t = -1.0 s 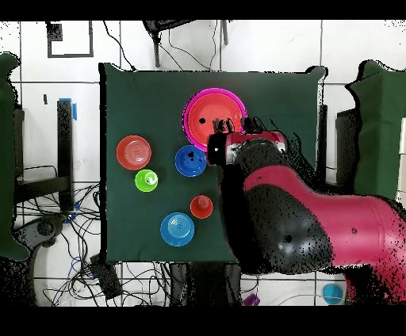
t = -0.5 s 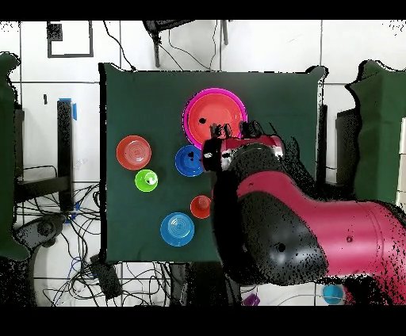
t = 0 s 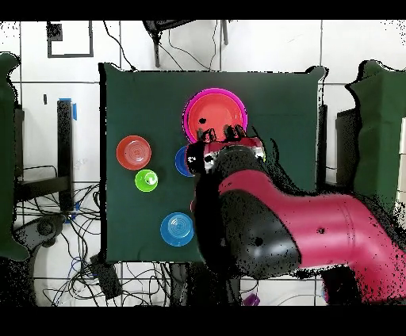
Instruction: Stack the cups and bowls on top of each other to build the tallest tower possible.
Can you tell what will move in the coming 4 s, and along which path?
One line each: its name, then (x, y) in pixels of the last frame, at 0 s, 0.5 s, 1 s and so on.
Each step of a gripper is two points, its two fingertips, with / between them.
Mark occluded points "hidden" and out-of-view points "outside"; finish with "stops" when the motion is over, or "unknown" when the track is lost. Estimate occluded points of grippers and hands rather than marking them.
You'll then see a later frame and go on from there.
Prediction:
gripper: (215, 128)/(236, 126) (201, 155)/(219, 151) (212, 163)/(229, 160) (220, 157)/(238, 155) (222, 153)/(240, 151) (224, 152)/(242, 150) (222, 152)/(240, 150) stops

